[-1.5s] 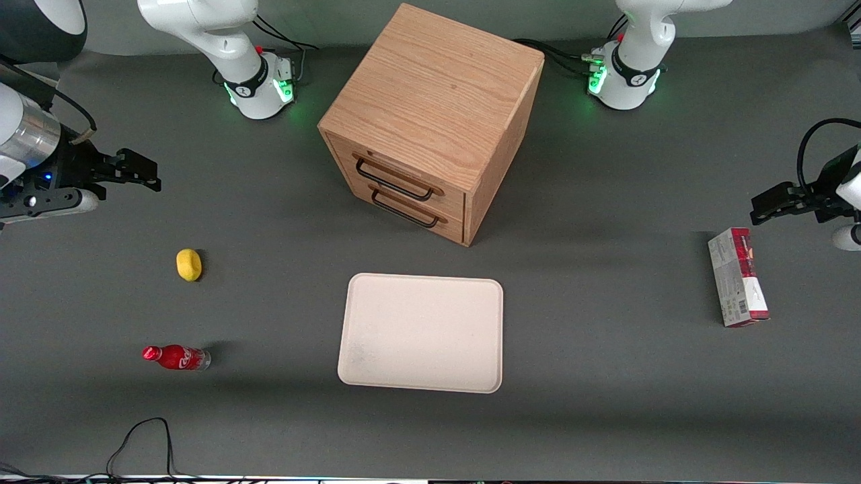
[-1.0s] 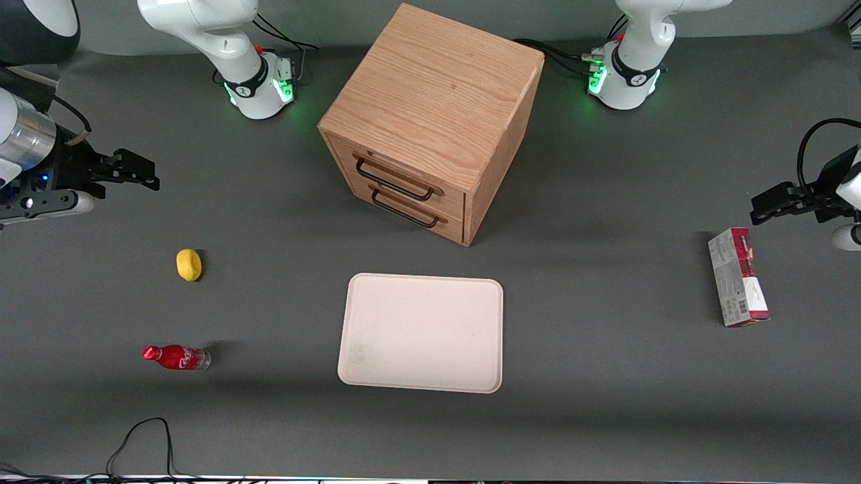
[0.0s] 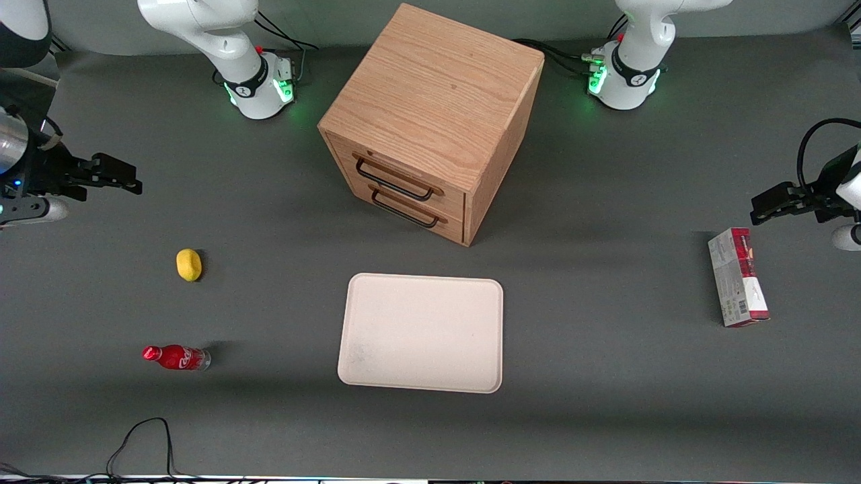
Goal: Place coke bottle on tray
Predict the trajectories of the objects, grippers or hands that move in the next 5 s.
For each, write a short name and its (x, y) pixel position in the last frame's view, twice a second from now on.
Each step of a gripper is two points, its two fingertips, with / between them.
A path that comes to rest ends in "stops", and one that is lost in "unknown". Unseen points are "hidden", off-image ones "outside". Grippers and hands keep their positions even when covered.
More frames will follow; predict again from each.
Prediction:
red coke bottle: (179, 358) (179, 358) (179, 358) (179, 358) (179, 358) (179, 358) (179, 358) (179, 358) (177, 354) (157, 321) (137, 287)
gripper: (88, 195)/(138, 189) (61, 230)/(111, 227) (50, 285)/(98, 280) (47, 303)/(97, 299) (104, 340)/(147, 335) (124, 352)/(166, 348) (137, 359)/(177, 354) (142, 359)/(174, 355) (152, 358)/(165, 356) (142, 342)/(156, 341) (88, 276)/(104, 273)

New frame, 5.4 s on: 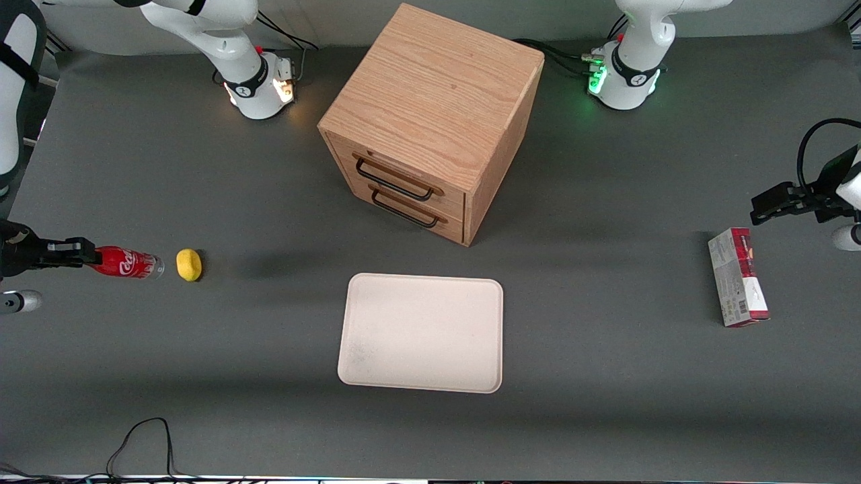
red coke bottle: (122, 262) (127, 261) (169, 273) (213, 286) (260, 304) (329, 331) (350, 347) stops
gripper: (83, 261)/(100, 258) (86, 260)/(103, 258) (113, 264)/(130, 263) (194, 287)/(210, 287) (228, 298)/(244, 299) (307, 324)/(321, 327) (329, 340)/(342, 343) (339, 343)/(352, 346) (326, 344)/(353, 350) (304, 331)/(345, 341) (286, 309)/(330, 319)

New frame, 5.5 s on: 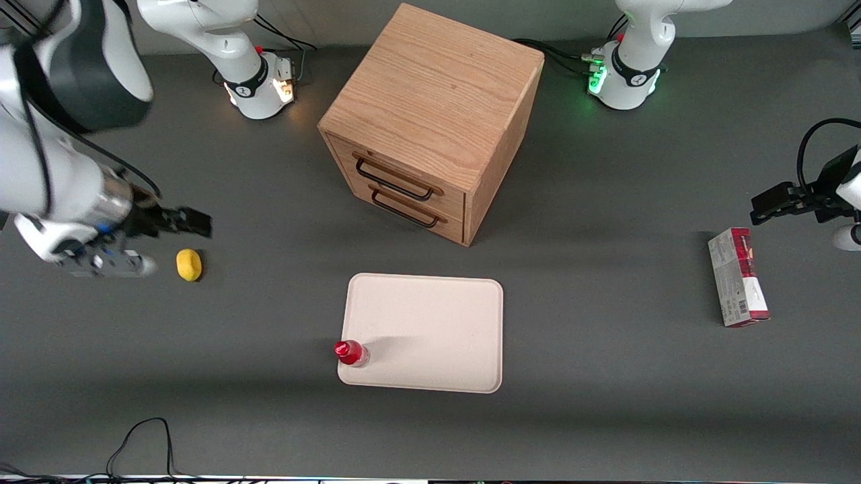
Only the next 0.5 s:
gripper: (158, 231)/(206, 231) (130, 183)/(179, 180)

